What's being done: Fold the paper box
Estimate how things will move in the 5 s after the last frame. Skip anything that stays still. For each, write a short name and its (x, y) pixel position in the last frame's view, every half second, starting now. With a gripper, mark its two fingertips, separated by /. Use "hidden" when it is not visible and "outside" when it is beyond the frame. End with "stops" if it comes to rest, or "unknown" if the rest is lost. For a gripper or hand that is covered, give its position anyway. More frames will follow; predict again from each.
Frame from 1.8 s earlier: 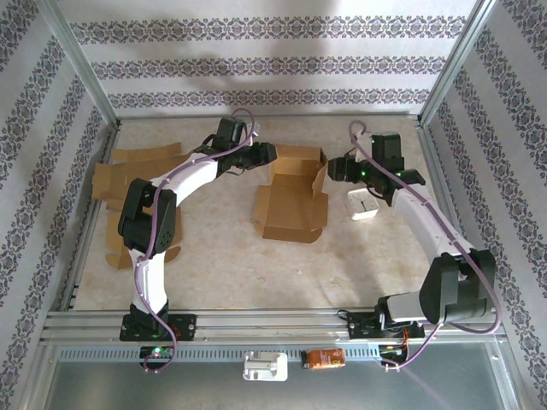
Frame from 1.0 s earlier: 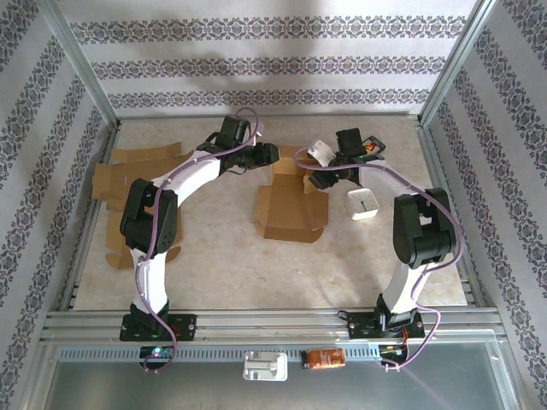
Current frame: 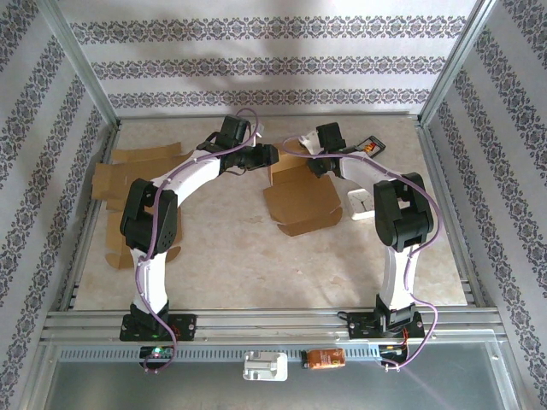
brown cardboard box: (301, 189) (302, 188) (294, 190) (290, 191) (283, 190) (288, 191) (293, 193) stops
robot's left gripper: (269, 162)/(278, 159) (269, 162)/(278, 158) (254, 151)/(267, 145) (238, 161)/(251, 153) (242, 166)/(255, 158) (199, 142)/(218, 137) (189, 163)/(211, 160) (213, 171)/(233, 173) (266, 208)/(281, 208) (266, 240)/(277, 237) (253, 234)/(269, 231)
robot's right gripper: (315, 162)/(317, 160) (313, 158)/(314, 158) (298, 162)/(304, 158) (289, 163)/(298, 160) (290, 163)/(291, 163) (304, 145)/(304, 144) (281, 220)/(269, 212) (280, 197)/(284, 175) (320, 200)/(345, 202) (315, 238)/(324, 238) (301, 222)/(323, 223)

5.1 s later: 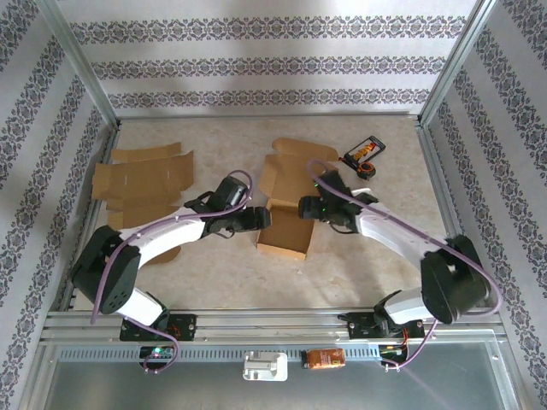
brown cardboard box: (294, 196) (294, 196) (294, 196) (294, 196) (293, 176) (295, 179) (302, 186) (306, 191) (304, 193) (308, 194) (305, 198)
robot's left gripper: (250, 224)/(268, 222) (251, 166)/(266, 164) (265, 162)/(276, 162) (270, 163)/(273, 162) (268, 148)/(268, 148) (266, 159)/(266, 159) (279, 164)/(279, 164) (280, 164)/(280, 164) (280, 159)/(282, 163) (248, 141)/(255, 142) (259, 171)/(262, 169)
robot's right gripper: (305, 209)/(330, 211) (318, 170)/(340, 176) (318, 176)/(335, 181) (322, 174)/(329, 176) (321, 150)/(322, 150) (313, 156)/(316, 155) (315, 165)/(343, 147) (314, 161)/(323, 136) (318, 158)/(318, 157) (315, 157)/(315, 157) (306, 164)/(306, 164)

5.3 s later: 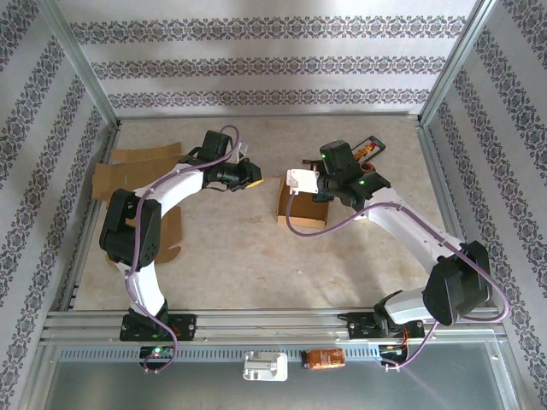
brown cardboard box: (303, 201) (301, 201) (300, 198) (301, 195) (302, 195) (299, 196) (299, 195) (299, 193) (300, 191) (300, 189) (302, 186)
robot's left gripper: (261, 180)/(263, 179) (260, 175)/(264, 174) (266, 182)/(268, 181) (279, 175)/(280, 174) (276, 181)/(277, 180) (258, 179)/(265, 179) (262, 192)/(275, 199) (269, 182)/(281, 187) (272, 181)/(280, 184) stops
robot's right gripper: (308, 179)/(308, 179) (307, 172)/(307, 172) (305, 168)/(305, 168) (305, 167)/(305, 167) (306, 178)/(306, 178) (305, 171)/(305, 170) (304, 172)/(304, 172) (303, 171)/(303, 170) (299, 168)/(316, 143) (329, 182)/(356, 181) (319, 180)/(342, 177)

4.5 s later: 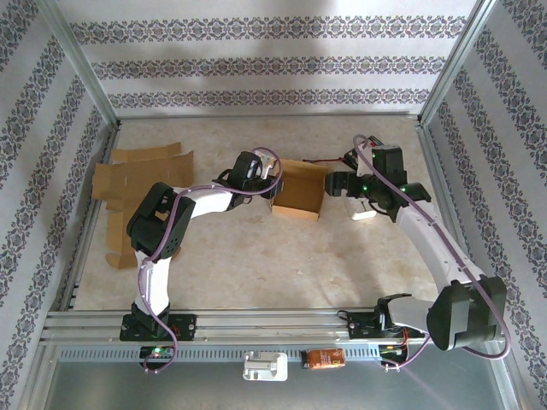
brown cardboard box: (300, 189) (302, 186) (303, 184) (303, 184) (303, 183) (303, 181) (303, 179) (299, 181) (294, 182) (289, 179) (290, 178)
robot's left gripper: (272, 181)/(280, 184) (273, 180)/(281, 182) (275, 183)/(282, 185) (275, 183)/(283, 186) (276, 183)/(283, 186) (276, 183)/(283, 185) (276, 183)/(283, 185) (271, 183)/(278, 185) (262, 189)/(275, 192) (257, 187)/(273, 191) (246, 176)/(258, 176)
robot's right gripper: (329, 180)/(356, 180) (320, 180)/(342, 178) (323, 178)/(335, 178) (321, 171)/(346, 165) (325, 169)/(335, 164) (325, 166)/(328, 165) (324, 165)/(327, 165) (316, 172)/(320, 172) (313, 181)/(317, 181) (308, 180)/(320, 180) (314, 172)/(334, 174)

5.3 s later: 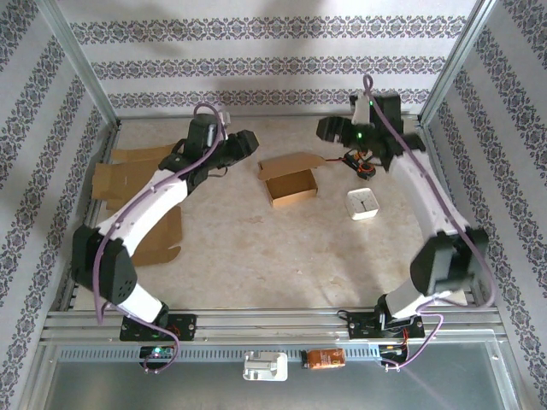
robot's left gripper: (245, 148)/(256, 142) (257, 172)/(266, 164) (262, 175)/(266, 171) (254, 180)/(263, 173) (255, 183)/(263, 177) (254, 185)/(265, 179) (253, 184)/(264, 179) (251, 179)/(264, 172) (244, 176)/(260, 169) (241, 176)/(258, 169) (245, 173)/(260, 161)
robot's right gripper: (318, 130)/(338, 135) (305, 149)/(316, 155) (303, 163)/(311, 167) (305, 170)/(318, 175) (300, 175)/(314, 178) (303, 177)/(316, 180) (308, 175)/(315, 177) (306, 174)/(312, 176) (304, 171)/(312, 174) (307, 172)/(308, 173) (313, 175)/(314, 175)

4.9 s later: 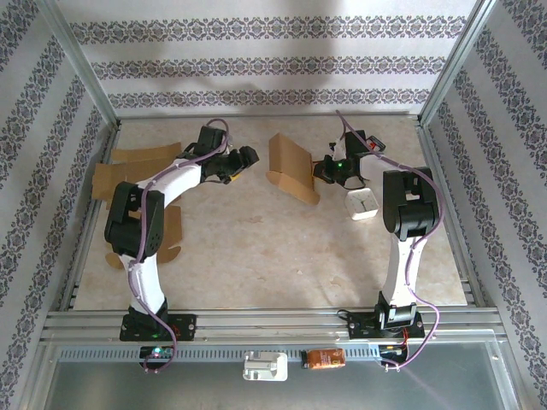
brown cardboard box: (291, 168) (291, 169) (291, 169) (282, 172) (275, 168) (277, 178) (276, 178) (274, 177) (278, 175) (284, 196) (295, 216)
robot's left gripper: (241, 173)/(257, 161) (263, 159)/(278, 144) (277, 164)/(286, 156) (267, 168)/(276, 159) (260, 165)/(269, 155) (259, 178)/(266, 166) (262, 177)/(267, 165) (261, 175)/(265, 162) (230, 162)/(244, 139) (185, 145)/(215, 146) (199, 150)/(228, 157)
robot's right gripper: (313, 175)/(314, 175) (313, 175)/(314, 176) (312, 175)/(314, 176) (318, 159)/(333, 165) (291, 209)/(312, 183) (288, 214)/(297, 184) (275, 196)/(282, 169) (274, 185)/(278, 173) (284, 183)/(289, 171) (285, 195)/(284, 182) (294, 216)/(294, 206)

